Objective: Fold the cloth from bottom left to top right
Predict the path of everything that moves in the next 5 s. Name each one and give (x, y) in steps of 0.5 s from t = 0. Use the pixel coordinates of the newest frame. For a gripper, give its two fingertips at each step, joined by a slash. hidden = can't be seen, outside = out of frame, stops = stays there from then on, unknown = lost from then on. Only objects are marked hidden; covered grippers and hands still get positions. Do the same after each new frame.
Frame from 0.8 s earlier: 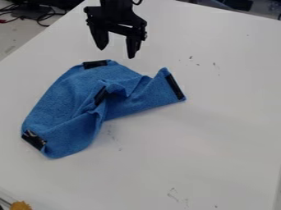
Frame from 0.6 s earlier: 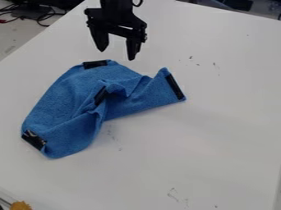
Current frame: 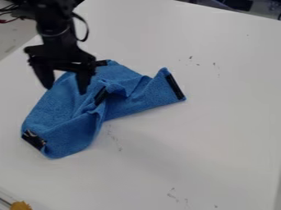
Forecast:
blue cloth with black tape: (93, 104) (93, 104) (93, 104) (93, 104) (92, 104) (89, 104) (102, 98) (117, 91) (124, 83) (131, 81) (131, 85)
black robot gripper: (49, 89)/(83, 94) (18, 104)/(54, 107) (20, 126)/(56, 127) (24, 144)/(58, 142) (26, 147)/(55, 142) (32, 146)/(46, 141) (53, 109)/(63, 107) (83, 69)/(92, 70) (126, 54)/(135, 55) (142, 54)/(152, 58) (138, 54)/(161, 63)

